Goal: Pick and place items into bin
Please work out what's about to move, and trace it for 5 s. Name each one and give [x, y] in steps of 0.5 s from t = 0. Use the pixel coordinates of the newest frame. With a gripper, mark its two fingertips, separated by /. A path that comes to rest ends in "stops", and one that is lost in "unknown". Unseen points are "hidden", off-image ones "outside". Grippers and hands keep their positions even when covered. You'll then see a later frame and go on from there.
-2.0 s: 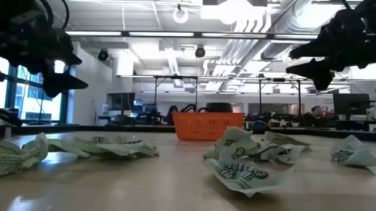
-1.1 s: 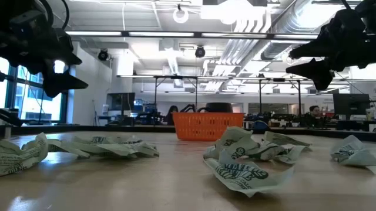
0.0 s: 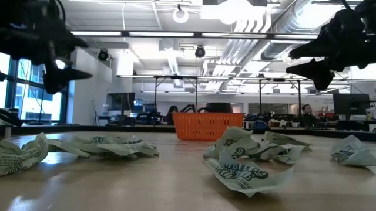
crumpled paper wrapper: [286, 141] [286, 141] [286, 141] [286, 141] [286, 141] [281, 134] [264, 106] hidden hidden hidden hidden
crumpled paper wrapper: [97, 144] [97, 144] [97, 144] [97, 144] [97, 144] [97, 144] [97, 144] [97, 144] [97, 144] [97, 144] [103, 138]
crumpled paper wrapper: [136, 147] [136, 147] [136, 147] [136, 147] [136, 147] [136, 147] [136, 147] [136, 147] [136, 147] [136, 147] [149, 145]
robot's left gripper: [92, 77]/[90, 45] [100, 70]/[102, 39] [100, 70]/[102, 39] [98, 74]/[101, 44] [93, 85]/[98, 57] [91, 88]/[97, 60] [91, 89]/[97, 61] [92, 90]/[100, 65] [96, 64]/[86, 32] [108, 101]/[85, 70] [124, 138]/[91, 141]
robot's right gripper: [290, 55]/[287, 69] [287, 32]/[286, 51] [282, 26]/[280, 49] [340, 102]/[326, 111] [316, 147]/[299, 143] [284, 156]/[279, 153] [241, 92]/[241, 92] [205, 91]/[211, 94] [269, 87]/[262, 85] [291, 90]/[284, 86] [301, 85]/[294, 77]

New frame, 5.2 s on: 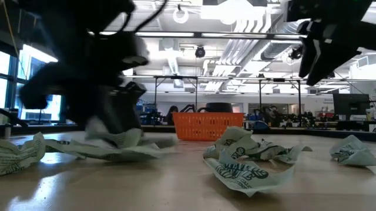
crumpled paper wrapper: [117, 137] [134, 139] hidden hidden hidden hidden hidden hidden hidden hidden hidden
clear plastic container: hidden hidden hidden hidden hidden hidden hidden hidden [337, 128] [311, 128] [311, 128]
crumpled paper wrapper: [106, 136] [113, 144] stops
crumpled paper wrapper: [154, 144] [162, 148] stops
robot's left gripper: [144, 143]/[127, 151] [132, 137]/[131, 138] [203, 83]/[203, 83] [167, 92]/[164, 86] [128, 112]/[120, 110] [126, 111]/[119, 108] [128, 115]/[120, 115] [137, 123]/[132, 124] [132, 125]/[127, 126] [127, 127]/[121, 126] [118, 127]/[109, 126]
robot's right gripper: [308, 84]/[300, 76] [322, 91]/[314, 82] [298, 81]/[295, 73] [319, 99]/[294, 92] outside/[332, 120] [357, 144]/[306, 129] outside outside outside [325, 127]/[336, 123] outside/[321, 118]

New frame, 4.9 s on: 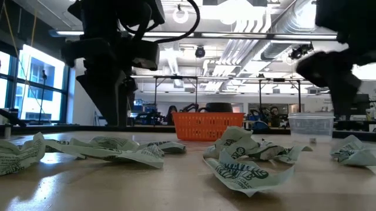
crumpled paper wrapper: [355, 153] [352, 153] [342, 153] [339, 153] [319, 148] [254, 129] hidden hidden hidden hidden hidden
crumpled paper wrapper: [260, 144] [260, 144] [260, 144] [260, 144] [259, 144] [258, 142] [258, 142] [258, 142] [258, 142] [252, 135] [236, 118]
crumpled paper wrapper: [288, 154] [288, 154] [288, 154] [288, 154] [286, 153] [278, 149] stops
robot's left gripper: [122, 127]/[112, 126] [108, 128]/[97, 127] [108, 129]/[95, 128] [105, 129]/[87, 131] [92, 130]/[68, 133] [88, 122]/[73, 119] [115, 116]/[103, 112] [67, 118]/[24, 106] [63, 125]/[18, 116] [64, 126]/[21, 117] [65, 130]/[27, 125]
robot's right gripper: outside/[335, 116] [364, 168]/[311, 153] outside/[368, 160] [330, 154]/[318, 157] [322, 184]/[318, 173] [245, 108]/[246, 108] [212, 100]/[213, 100] [219, 93]/[218, 92] [268, 112]/[247, 107] [260, 146]/[252, 141] [269, 132]/[268, 132]

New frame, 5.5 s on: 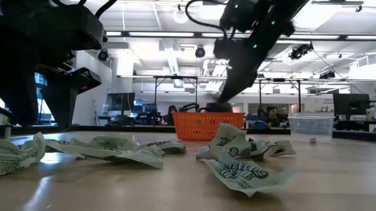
crumpled paper wrapper: [58, 147] [58, 147] [55, 147] [32, 135] [139, 80] hidden hidden hidden hidden hidden hidden
crumpled paper wrapper: [20, 156] [20, 156] [22, 156] [30, 155] stops
crumpled paper wrapper: [278, 149] [278, 149] [278, 149] [278, 149] [278, 149] [278, 149] [278, 149] [278, 149] [267, 133] [224, 65] hidden
crumpled paper wrapper: [112, 154] [112, 154] [115, 154] [125, 155] stops
robot's left gripper: [66, 129]/[28, 125] [69, 114]/[10, 100] [69, 155]/[39, 146] [41, 142]/[36, 141] [181, 68]/[180, 68] [199, 81]/[199, 78] [151, 75]/[149, 67] [95, 88]/[84, 84] [77, 93]/[60, 89] [91, 98]/[70, 89] [128, 125]/[106, 116]
robot's right gripper: [219, 102]/[219, 102] [232, 73]/[231, 72] [251, 78]/[253, 74] [253, 74]/[254, 71] [256, 72]/[258, 67] [259, 68]/[263, 64] [290, 90]/[262, 85] [279, 133]/[259, 132] [277, 162]/[276, 161] [226, 79]/[226, 79] [233, 91]/[228, 92]

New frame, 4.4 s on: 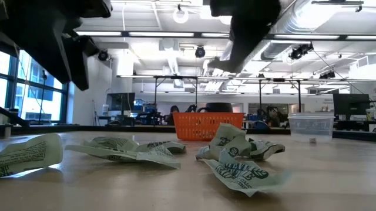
crumpled paper wrapper: [113, 145] [113, 145] [115, 145] [157, 88] hidden hidden hidden hidden hidden hidden hidden
crumpled paper wrapper: hidden hidden hidden hidden hidden hidden hidden [231, 69] [215, 86] hidden hidden
crumpled paper wrapper: [162, 148] [162, 148] [162, 148] [162, 148] [162, 148] [162, 148] [162, 148] [162, 148] [162, 148] [162, 148] [170, 148]
robot's left gripper: [87, 91]/[67, 83] [122, 126]/[101, 122] [117, 152]/[96, 155] [154, 96]/[152, 95] [201, 87]/[200, 87] [153, 74]/[149, 68] [95, 95]/[86, 90] [101, 91]/[93, 88] [152, 115]/[143, 113] [163, 108]/[144, 104] [168, 147]/[152, 153]
robot's right gripper: [228, 74]/[228, 74] [230, 93]/[227, 94] [238, 61]/[235, 63] [275, 35]/[276, 36] [284, 30]/[285, 32] [289, 80]/[265, 85] [251, 157]/[233, 150] [246, 133]/[245, 132] [215, 92]/[215, 92] [229, 85]/[225, 85] [269, 84]/[263, 83]

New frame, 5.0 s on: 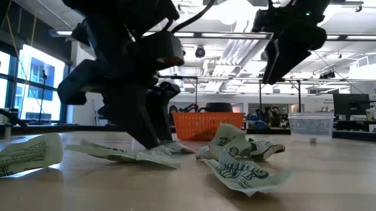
crumpled paper wrapper: [170, 148] [202, 90] hidden hidden hidden hidden hidden hidden hidden hidden hidden
robot's left gripper: [168, 147]/[152, 153] [197, 92]/[197, 93] [200, 96]/[198, 97] [151, 66]/[146, 60] [100, 68]/[88, 63] [98, 68]/[85, 63] [106, 77]/[96, 71] [146, 92]/[142, 81] [213, 113]/[206, 113] [227, 109]/[206, 119] [229, 143]/[222, 149]
robot's right gripper: [269, 84]/[263, 83] [274, 82]/[271, 79] [277, 79]/[273, 77] [285, 101]/[263, 110] [258, 158]/[267, 151] [252, 166]/[257, 160] [247, 93]/[247, 93] [214, 98]/[215, 98] [246, 64]/[240, 64] [274, 78]/[270, 79] [271, 76]/[269, 76]

